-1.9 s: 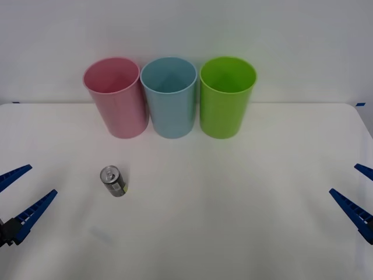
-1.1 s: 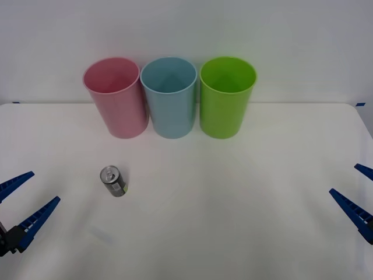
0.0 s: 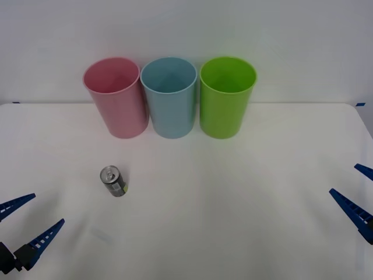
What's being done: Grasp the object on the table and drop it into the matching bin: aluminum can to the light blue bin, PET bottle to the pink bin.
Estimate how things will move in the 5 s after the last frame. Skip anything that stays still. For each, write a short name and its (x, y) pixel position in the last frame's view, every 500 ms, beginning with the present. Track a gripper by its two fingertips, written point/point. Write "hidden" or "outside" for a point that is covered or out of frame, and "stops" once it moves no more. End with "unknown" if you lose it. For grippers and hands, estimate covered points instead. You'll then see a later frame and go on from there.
robot's left gripper: (62, 218)/(34, 195) (73, 213)/(47, 193) (87, 209)/(60, 190) (94, 206)/(67, 187) (106, 201)/(80, 183) (117, 195)/(91, 179) (124, 189)/(99, 173) (130, 184)/(105, 169) (134, 183)/(109, 168) (127, 178)/(116, 171) (120, 175)/(119, 174)

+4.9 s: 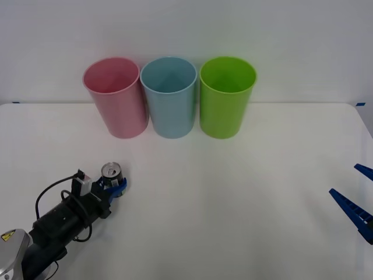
black aluminum can: (113, 179) (100, 180) (86, 180) (69, 172) (60, 149) (61, 119) (69, 89) (88, 67) (111, 52) (132, 41) (146, 34)
robot's left gripper: (121, 174)/(120, 173) (114, 175)/(112, 173) (100, 176)/(98, 174) (80, 166)/(77, 165) (72, 141)/(70, 140) (73, 110)/(71, 110) (80, 79)/(77, 79) (98, 57)/(96, 57) (121, 44)/(119, 43) (142, 34)/(140, 34) (158, 27)/(155, 26)

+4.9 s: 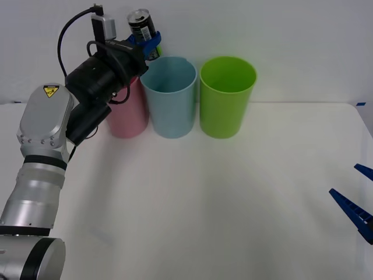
black aluminum can: (145, 35) (149, 31) (154, 27) (163, 60) hidden hidden hidden hidden hidden hidden hidden
robot's left gripper: (154, 28)/(151, 28) (161, 22)/(159, 21) (164, 22)/(159, 21) (178, 25)/(148, 17) (179, 27)/(147, 21) (165, 36)/(134, 32) (135, 48)/(107, 46) (97, 64)/(72, 63) (77, 91)/(53, 87) (64, 128)/(40, 114) (45, 159)/(18, 137)

